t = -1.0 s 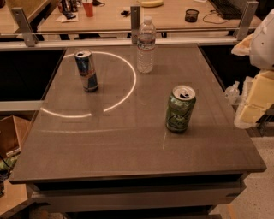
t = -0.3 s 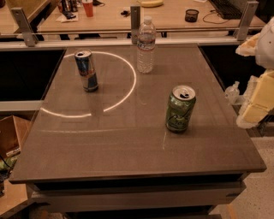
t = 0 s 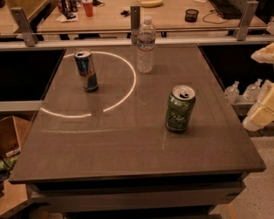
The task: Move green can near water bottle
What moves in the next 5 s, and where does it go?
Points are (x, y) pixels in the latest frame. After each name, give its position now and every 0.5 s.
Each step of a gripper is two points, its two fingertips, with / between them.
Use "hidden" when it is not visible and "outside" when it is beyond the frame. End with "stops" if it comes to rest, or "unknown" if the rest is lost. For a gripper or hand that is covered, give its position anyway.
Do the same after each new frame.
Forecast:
robot gripper: (246, 125)/(253, 56) (251, 133)/(264, 69) (253, 145)/(265, 78) (250, 154)/(263, 88) (247, 163)/(260, 97) (232, 163)/(248, 100) (215, 159)/(237, 100) (195, 154)/(227, 100) (177, 144)/(219, 98) (165, 136)/(209, 95) (157, 133)/(202, 94)

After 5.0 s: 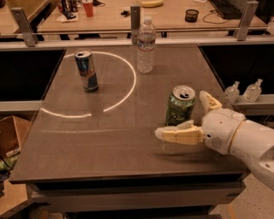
green soda can: (180, 109) (179, 109) (176, 109) (179, 107) (176, 104) (175, 95) (178, 79) (181, 64) (181, 55) (176, 53) (169, 55)
robot gripper: (157, 133)/(202, 94) (156, 123)/(191, 95) (160, 113)/(185, 99) (163, 111)/(188, 97) (160, 108)/(185, 93) (159, 98)/(183, 84) (164, 81)/(186, 70) (168, 65)/(189, 55) (168, 53)/(188, 47) (164, 52)/(183, 47) (157, 54)/(176, 48)

